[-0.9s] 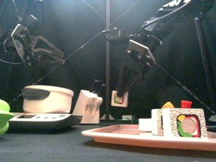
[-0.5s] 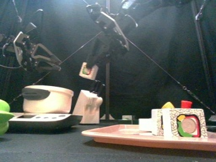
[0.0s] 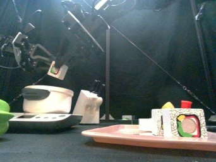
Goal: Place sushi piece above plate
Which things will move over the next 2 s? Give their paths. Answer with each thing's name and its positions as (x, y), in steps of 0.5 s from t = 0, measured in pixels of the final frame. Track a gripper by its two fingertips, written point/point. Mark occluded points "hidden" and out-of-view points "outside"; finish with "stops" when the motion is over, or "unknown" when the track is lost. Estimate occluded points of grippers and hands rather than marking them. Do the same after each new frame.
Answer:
toy sushi piece: (58, 70) (83, 93) (100, 116) (101, 120) (101, 120)
right gripper: (57, 68)/(62, 69) (81, 92)/(87, 93) (98, 115)/(103, 114) (99, 120)/(104, 118) (97, 103)/(107, 105)

